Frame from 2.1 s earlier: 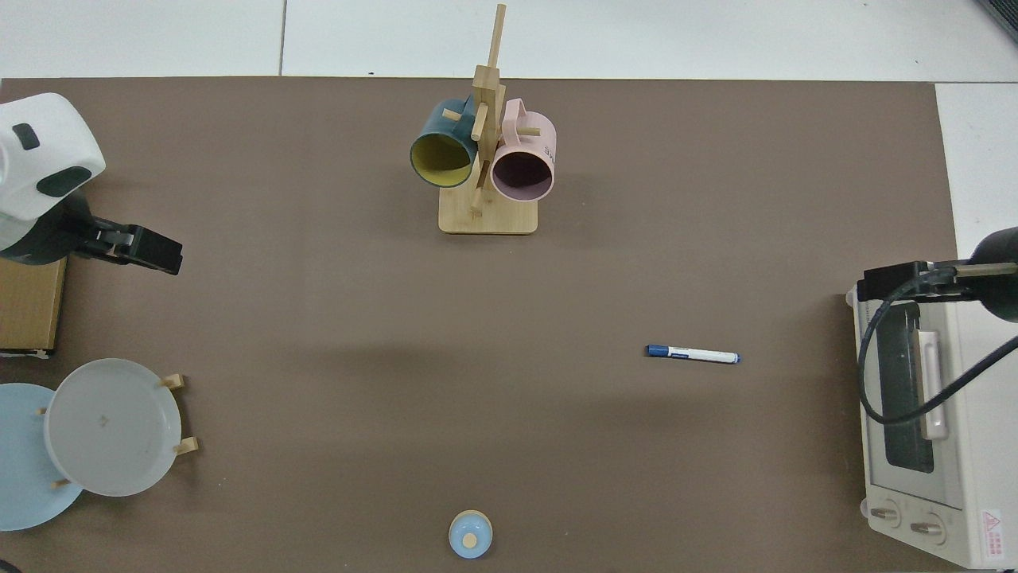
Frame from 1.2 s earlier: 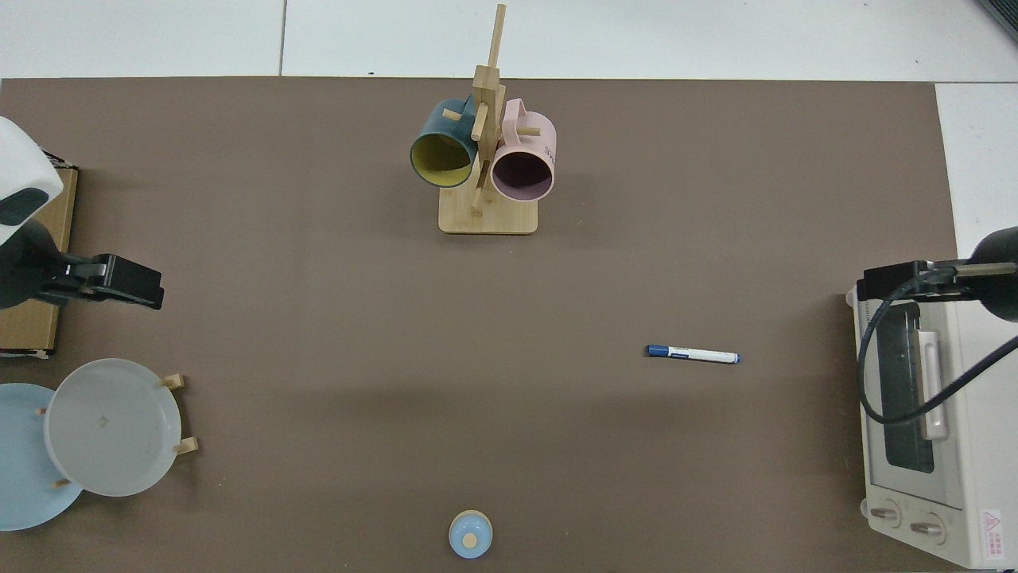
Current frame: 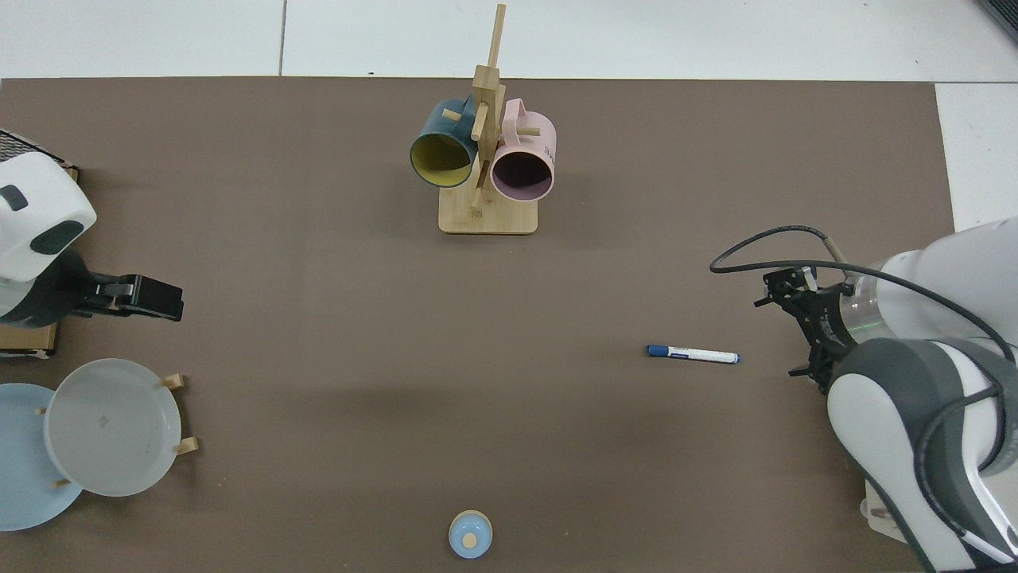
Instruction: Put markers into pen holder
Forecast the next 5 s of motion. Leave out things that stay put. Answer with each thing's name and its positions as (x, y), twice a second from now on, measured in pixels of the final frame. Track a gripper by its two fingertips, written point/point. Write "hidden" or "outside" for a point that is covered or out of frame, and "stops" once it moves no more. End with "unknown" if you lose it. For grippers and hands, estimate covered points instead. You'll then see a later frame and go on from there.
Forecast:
white marker with blue cap: (692, 353) (692, 353) (692, 353) (692, 353) (692, 353) (693, 352) (653, 336) (558, 302) (477, 307) (399, 325) (392, 331)
robot's left gripper: (176, 312)/(91, 310) (187, 315)/(106, 314) (196, 329)/(121, 300) (201, 336)/(141, 286) (194, 349)/(163, 279) (193, 346)/(164, 275) (202, 348)/(173, 277) (221, 348)/(204, 273) (281, 342)/(280, 263) (350, 354)/(350, 274) (367, 343)/(368, 287)
robot's right gripper: (795, 370)/(761, 306) (761, 377)/(740, 317) (746, 373)/(733, 318) (727, 378)/(714, 324) (724, 378)/(714, 333) (717, 358)/(715, 349) (697, 338)/(694, 327) (584, 306)/(582, 293) (498, 311)/(497, 298) (432, 333)/(432, 320) (422, 340)/(422, 327)

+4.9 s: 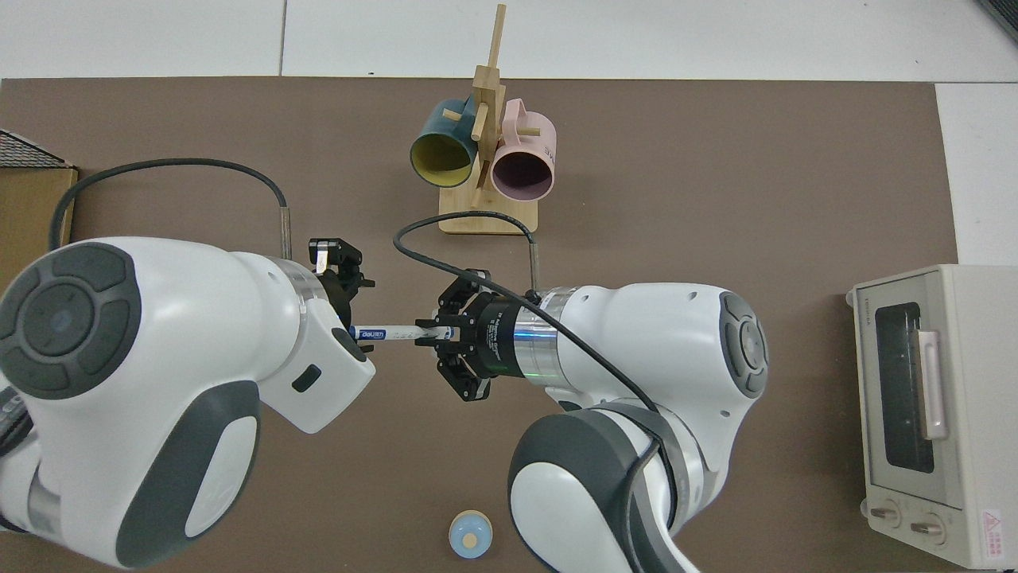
white marker with blue cap: (391, 333) (395, 321) (374, 314) (276, 313) (139, 307) (16, 298) hidden hidden hidden hidden hidden
robot's left gripper: (367, 347)/(368, 284) (372, 327)/(372, 312) (350, 319)/(351, 304) (244, 321)/(243, 307) (95, 325)/(92, 311) outside outside outside outside outside outside
robot's right gripper: (422, 341)/(422, 327) (426, 330)/(427, 317) (451, 367)/(442, 305) (609, 362)/(565, 307) (785, 331)/(714, 306) (915, 306)/(829, 308) (912, 295)/(826, 298) stops

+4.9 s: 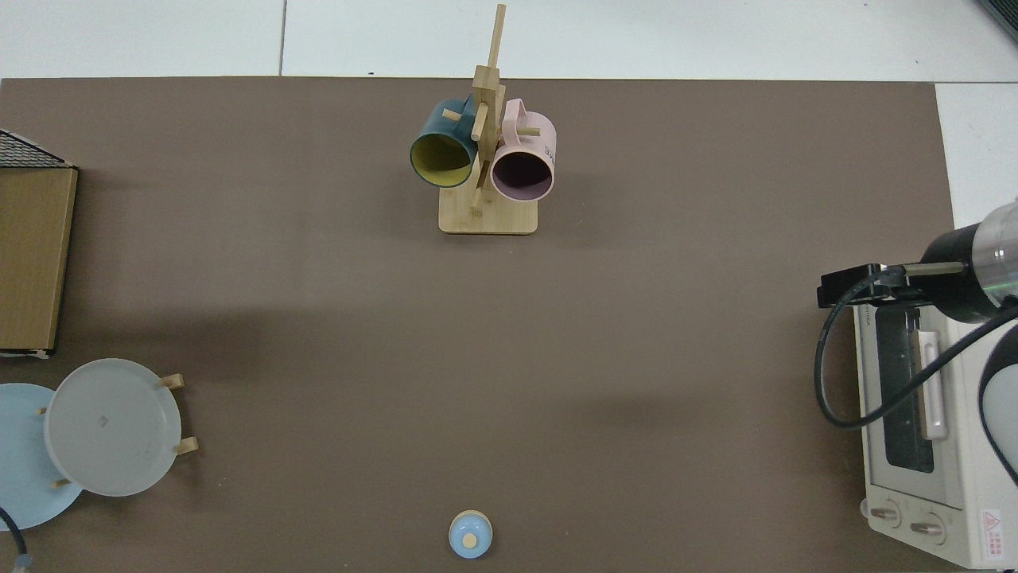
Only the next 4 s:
robot's left gripper: outside outside outside (99, 320)/(57, 275) (173, 300)/(115, 272) (217, 286)/(144, 273) (181, 296)/(99, 288) (175, 299)/(92, 291) (174, 288)/(91, 280)

